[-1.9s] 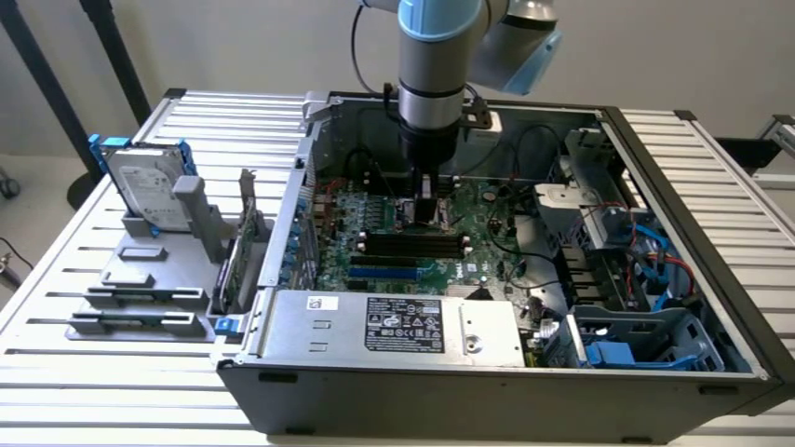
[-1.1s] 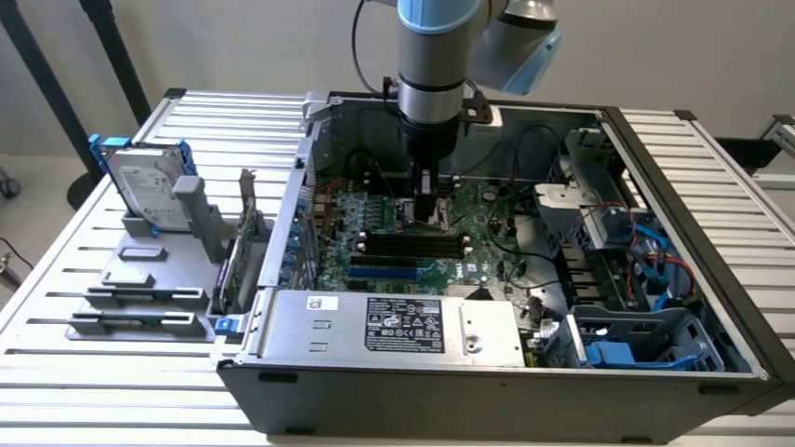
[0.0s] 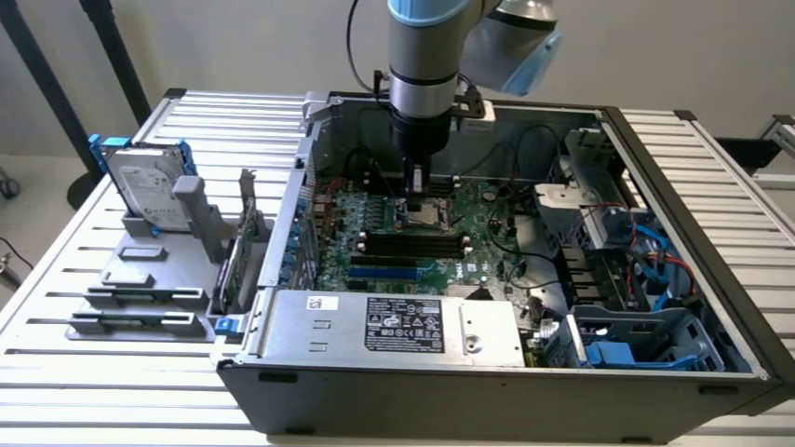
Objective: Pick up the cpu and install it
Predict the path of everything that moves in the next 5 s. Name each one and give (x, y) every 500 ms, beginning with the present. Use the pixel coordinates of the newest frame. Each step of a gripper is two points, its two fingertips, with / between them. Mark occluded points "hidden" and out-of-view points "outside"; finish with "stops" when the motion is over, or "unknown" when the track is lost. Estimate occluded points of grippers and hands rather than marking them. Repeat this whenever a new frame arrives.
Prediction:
gripper: (414, 210)/(414, 198) (406, 205)/(406, 202) (398, 202)/(398, 202) (394, 201)/(394, 201) (394, 201)/(394, 201) (394, 201)/(394, 201) (394, 201)/(394, 201) (399, 197)/(399, 197) (410, 194)/(410, 193) (424, 191)/(424, 191) (441, 188)/(441, 187)

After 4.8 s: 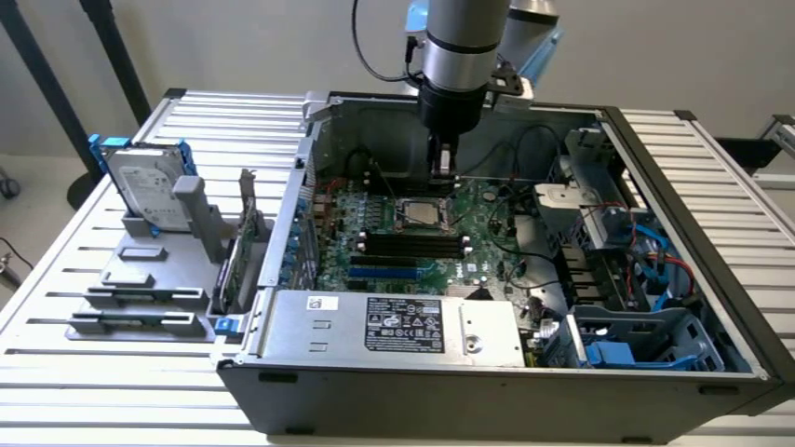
gripper: (434, 189)/(434, 189) (451, 186)/(451, 185) (467, 185)/(467, 185) (483, 185)/(483, 185) (493, 185)/(493, 184) (494, 186)/(494, 186) (492, 191)/(492, 190) (491, 194)/(491, 194) (488, 195)/(488, 195) (479, 194)/(479, 194) (470, 194)/(470, 193)

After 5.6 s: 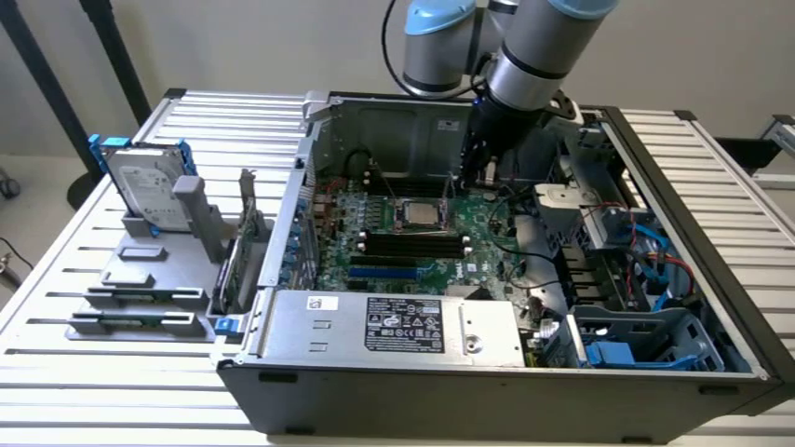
metal CPU socket retention plate: (445, 201) (432, 207) (424, 211) stops
gripper: (459, 193)/(459, 193) (449, 192)/(449, 192) (438, 191)/(438, 190) (428, 189)/(428, 189) (417, 189)/(417, 188) (409, 190)/(409, 190) (405, 195)/(405, 194) (402, 199)/(402, 199) (400, 203)/(400, 203) stops

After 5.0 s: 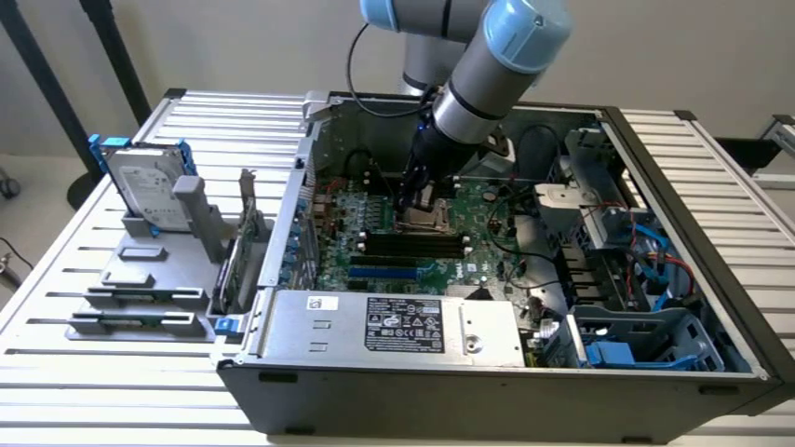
gripper: (399, 208)/(399, 208) (398, 210)/(398, 210) (397, 210)/(397, 210) (395, 206)/(395, 206) (388, 202)/(388, 201) (383, 200)/(383, 200) (383, 200)/(383, 200) (383, 200)/(383, 200) (383, 200)/(383, 200) (374, 200)/(374, 200) (362, 197)/(362, 197)

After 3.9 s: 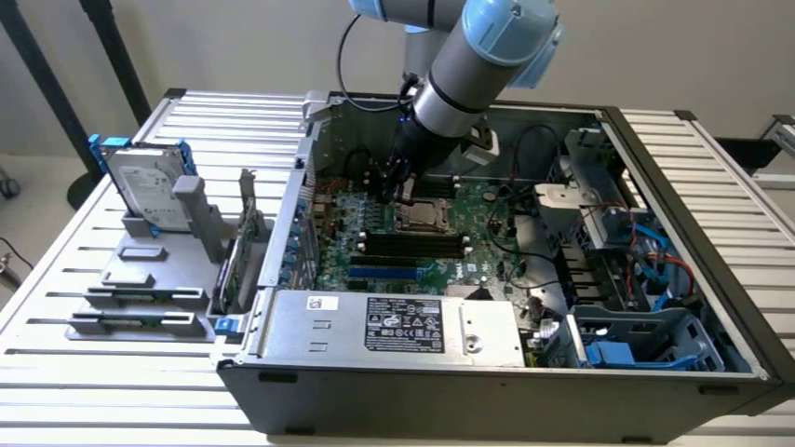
gripper: (383, 200)/(383, 200) (377, 200)/(377, 200) (363, 198)/(363, 198) (359, 191)/(359, 191) (360, 186)/(360, 185) (362, 183)/(362, 183) (365, 181)/(365, 181) (367, 177)/(367, 177) (367, 171)/(368, 171) (366, 166)/(366, 165) (366, 165)/(366, 165)

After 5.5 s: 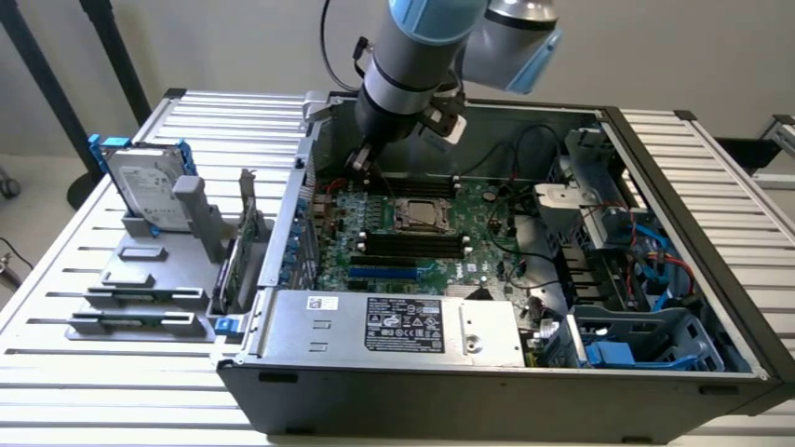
thin metal socket lever: (386, 184) (386, 184) (386, 184) (386, 184) (387, 183) (388, 183) (391, 182) (395, 182) (401, 183) (407, 184) (412, 185)
gripper: (365, 166)/(365, 166) (366, 168)/(366, 168) (367, 169)/(367, 168) (369, 169)/(369, 168) (371, 169)/(371, 169) (374, 169)/(374, 169) (379, 169)/(379, 169) (384, 169)/(384, 168) (388, 167)/(388, 167) (392, 167)/(392, 166) (396, 167)/(396, 167)

